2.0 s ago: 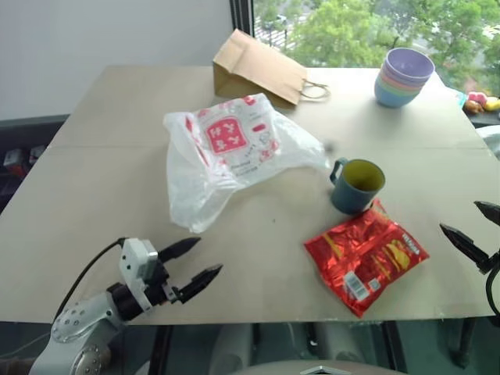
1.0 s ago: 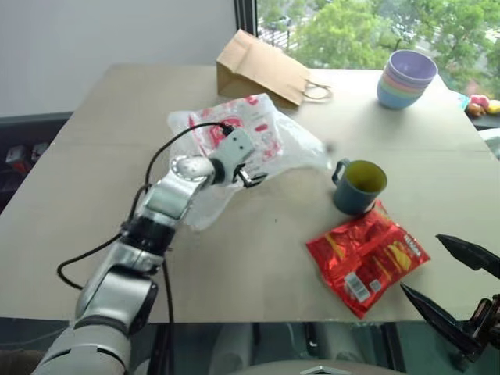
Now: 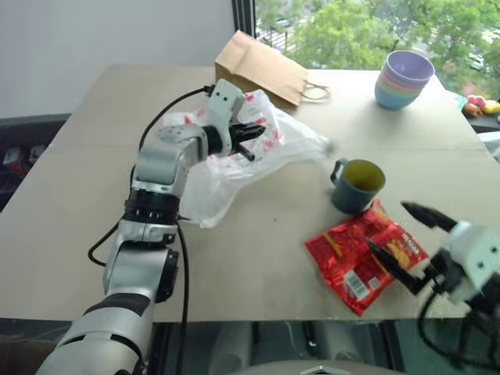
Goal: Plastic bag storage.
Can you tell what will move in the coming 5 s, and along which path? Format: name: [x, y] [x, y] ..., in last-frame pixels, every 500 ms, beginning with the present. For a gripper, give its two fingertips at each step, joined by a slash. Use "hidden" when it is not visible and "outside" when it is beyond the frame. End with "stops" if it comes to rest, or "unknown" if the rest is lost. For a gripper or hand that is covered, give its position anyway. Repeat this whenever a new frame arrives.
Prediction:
white plastic bag with red print: [237, 152] [246, 152] [245, 152] [245, 153] [245, 154] [248, 156] [246, 155] [253, 148] [249, 143] [249, 144] [254, 146]
blue mug with yellow interior: [359, 186] [359, 186] [359, 186] [359, 186] [359, 186] [359, 186] [361, 183] [363, 175] [300, 156] [251, 145] [253, 160]
red snack packet: [367, 256] [367, 256] [367, 256] [367, 256] [367, 256] [367, 256] [367, 256] [367, 256] [357, 248] [345, 236] [349, 234]
left gripper: [263, 126]/[266, 129] [265, 153]/[273, 164] [274, 155]/[278, 161] [277, 139]/[280, 144] [280, 123]/[282, 127] [281, 126]/[283, 129] [276, 121]/[278, 124] [276, 101]/[277, 104] [273, 87]/[274, 90] [274, 85]/[276, 89] [280, 98]/[282, 101]
right gripper: [366, 239]/[401, 203] [357, 238]/[390, 205] [360, 253]/[394, 217] [373, 260]/[408, 226] [387, 268]/[422, 235] [432, 216]/[461, 186] [411, 226]/[430, 188] [363, 196]/[379, 164] [290, 169]/[307, 142] [260, 161]/[271, 133] [316, 215]/[329, 171]

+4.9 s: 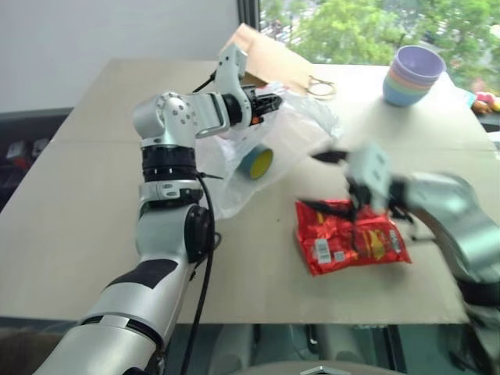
white plastic bag with red print: [255, 145] [252, 151] [252, 150] [251, 150] [246, 144] [247, 145] [259, 153] [273, 158] [280, 163] [278, 164] [287, 163]
red snack packet: [349, 235] [347, 230] [330, 220] [307, 199] [290, 168] [266, 175] [268, 195] [275, 203] stops
left gripper: [280, 97]/[282, 101] [280, 101]/[281, 104] [280, 101]/[282, 104] [282, 100]/[283, 103] [278, 111]/[279, 114] [272, 122]/[274, 125] [273, 126]/[275, 129] [210, 173]/[215, 177] [199, 208]/[207, 219] [194, 214]/[213, 236] [219, 198]/[248, 217]
right gripper: [298, 201]/[310, 156] [388, 273]/[404, 231] [372, 227]/[377, 218] [343, 180]/[346, 174] [311, 141]/[315, 137] [300, 149]/[305, 143] [316, 182]/[330, 169] [314, 221]/[334, 195] [332, 244]/[357, 209] [358, 216]/[386, 203] [373, 208]/[377, 208]

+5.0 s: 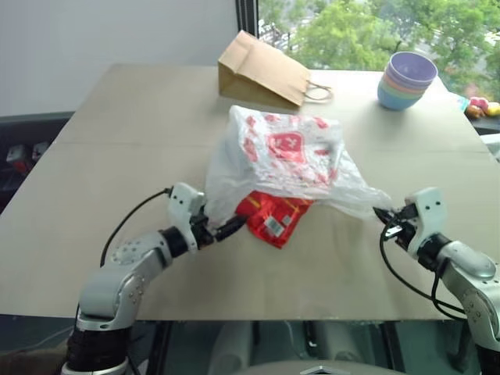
white plastic bag with red print: [287, 163] [285, 151] [289, 156] [292, 162] [291, 159] [292, 156] [293, 153] [284, 153] [289, 151] [292, 150] [297, 152]
blue mug with yellow interior: hidden [247, 162] [248, 163] [250, 164] [251, 164] [252, 164] [253, 164] [257, 169] [262, 163] [261, 157] [262, 156]
red snack packet: [276, 205] [291, 215] [293, 221] [296, 228] [293, 219] [290, 207] [286, 195] [293, 158] [289, 136] [282, 134] [284, 134]
left gripper: [219, 198]/[248, 217] [222, 153]/[225, 155] [220, 161]/[227, 166] [219, 169]/[230, 176] [224, 167]/[233, 173] [225, 171]/[232, 176] [227, 175]/[230, 178] [238, 189]/[241, 192] [244, 176]/[248, 179] [243, 161]/[247, 164] [245, 155]/[249, 158]
right gripper: [373, 208]/[377, 208] [388, 142]/[391, 139] [383, 178]/[396, 168] [378, 214]/[400, 197] [357, 220]/[367, 204] [331, 206]/[337, 196] [305, 193]/[308, 188] [316, 162]/[319, 158] [300, 144]/[311, 141] [328, 163]/[358, 139] [376, 160]/[385, 152]

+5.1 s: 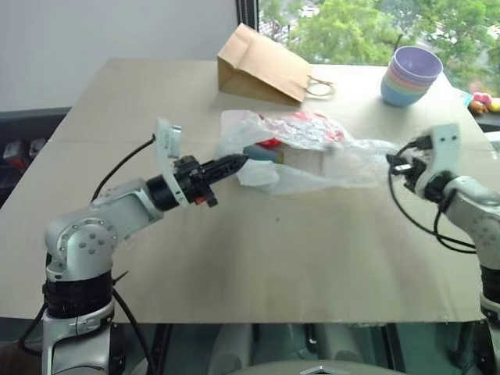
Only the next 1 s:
white plastic bag with red print: [298, 152] [318, 122] [338, 92]
red snack packet: [284, 134] [310, 116] [336, 98]
left gripper: [246, 155]/[249, 157] [233, 100]/[237, 103] [220, 45]/[224, 48]
right gripper: [386, 158]/[389, 155] [415, 95]/[418, 91] [445, 31]/[447, 27]

